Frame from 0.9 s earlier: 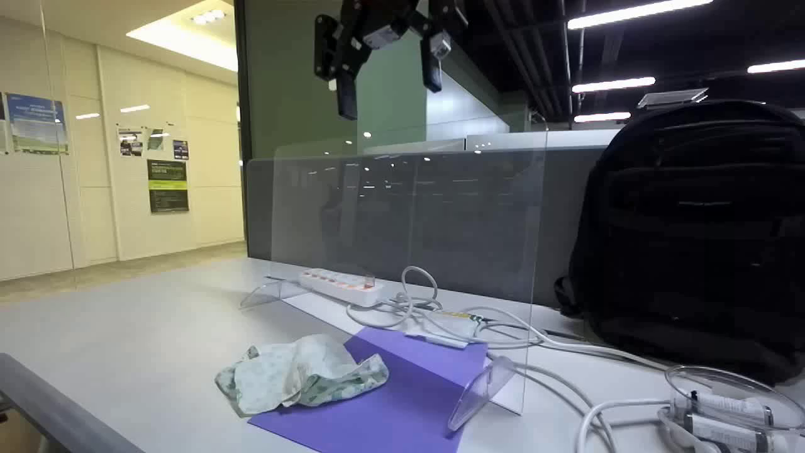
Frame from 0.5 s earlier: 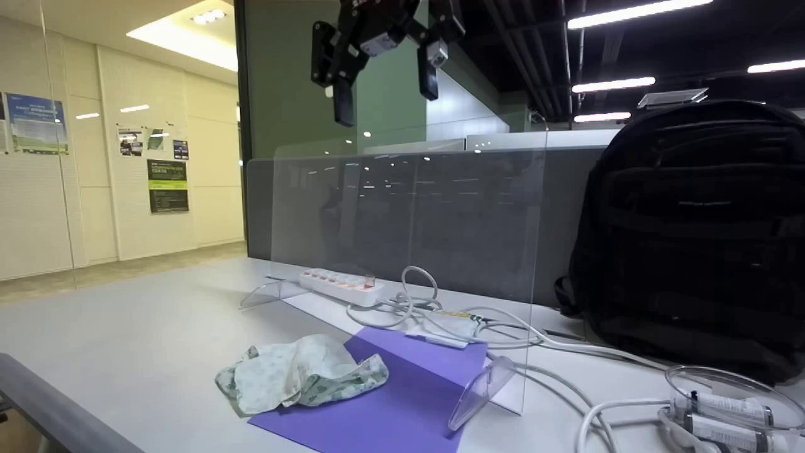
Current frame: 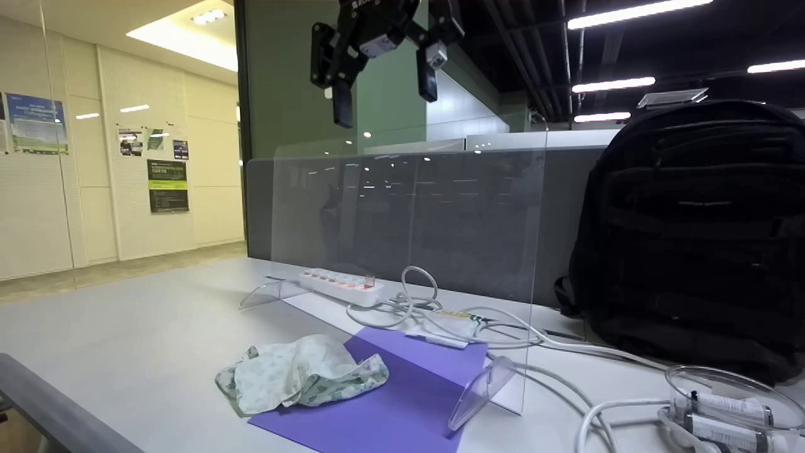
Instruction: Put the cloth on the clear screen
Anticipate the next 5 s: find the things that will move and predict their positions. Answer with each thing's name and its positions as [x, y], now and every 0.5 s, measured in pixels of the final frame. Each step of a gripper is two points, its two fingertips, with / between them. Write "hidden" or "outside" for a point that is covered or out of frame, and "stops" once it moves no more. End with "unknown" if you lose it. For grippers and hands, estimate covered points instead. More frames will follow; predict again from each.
gripper: [427, 97]/[348, 123] [423, 102]/[345, 126] [365, 166]/[298, 176] [328, 193]/[270, 195] [319, 240]/[274, 237] [323, 270]/[282, 267] [332, 303]/[291, 296] [336, 350]/[292, 338] [323, 361]/[278, 351] [334, 359]/[289, 352] [323, 370]/[289, 366]

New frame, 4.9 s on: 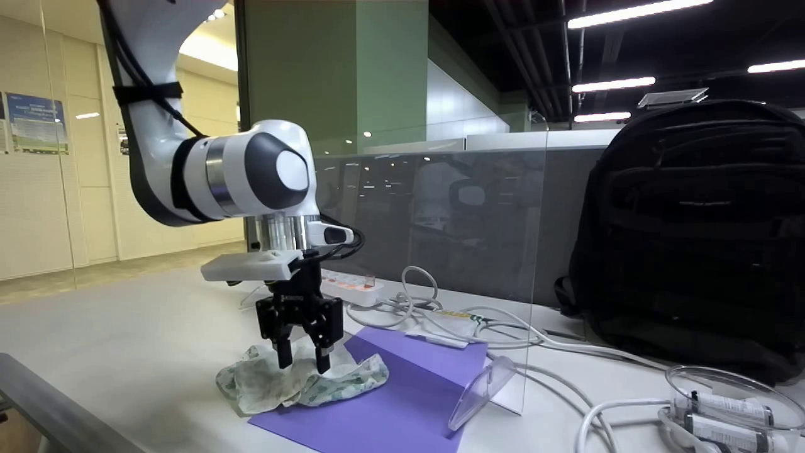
white cloth with green pattern: [299, 375] [299, 376] [296, 375] [299, 356] [303, 303] [298, 266] [291, 231] [288, 190] [315, 160] [326, 147] [336, 148]
gripper: [324, 369]/[287, 365] [318, 368]/[305, 367] [304, 366]/[303, 366] [300, 293]/[300, 293] [304, 213]/[303, 213] [303, 209]/[303, 209] [291, 157]/[290, 157] [293, 106]/[293, 106] [322, 88]/[322, 88] [349, 79]/[348, 79] [377, 88]/[376, 88]

